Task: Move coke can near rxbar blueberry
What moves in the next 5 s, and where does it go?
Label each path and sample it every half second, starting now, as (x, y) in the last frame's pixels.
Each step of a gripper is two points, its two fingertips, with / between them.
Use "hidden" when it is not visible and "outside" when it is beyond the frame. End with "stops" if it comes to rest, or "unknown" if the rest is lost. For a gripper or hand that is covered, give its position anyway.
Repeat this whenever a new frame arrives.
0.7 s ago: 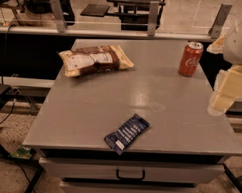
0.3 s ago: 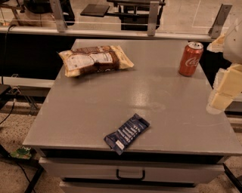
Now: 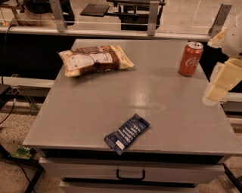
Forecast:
red coke can: (191, 59) (191, 59) (191, 59) (191, 59) (191, 59) (191, 59) (190, 60) (189, 61) (187, 67) (185, 78) (182, 90)
robot gripper: (206, 102)/(208, 43) (198, 85)/(207, 36) (195, 75)/(205, 34) (194, 68)/(202, 34) (188, 65)/(195, 37) (184, 64)/(189, 44) (184, 61)/(186, 52) (183, 63)/(185, 53) (182, 70)/(183, 58) (180, 83)/(181, 67) (178, 96)/(177, 76)

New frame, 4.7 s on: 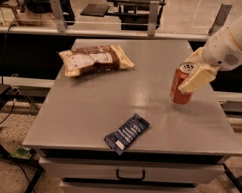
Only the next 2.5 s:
red coke can: (184, 83) (181, 93) (177, 103) (174, 110) stops
robot gripper: (180, 89)/(180, 71) (177, 99)/(176, 79) (175, 110)/(173, 87) (172, 118)/(168, 92) (175, 126)/(166, 86) (180, 133)/(165, 79)

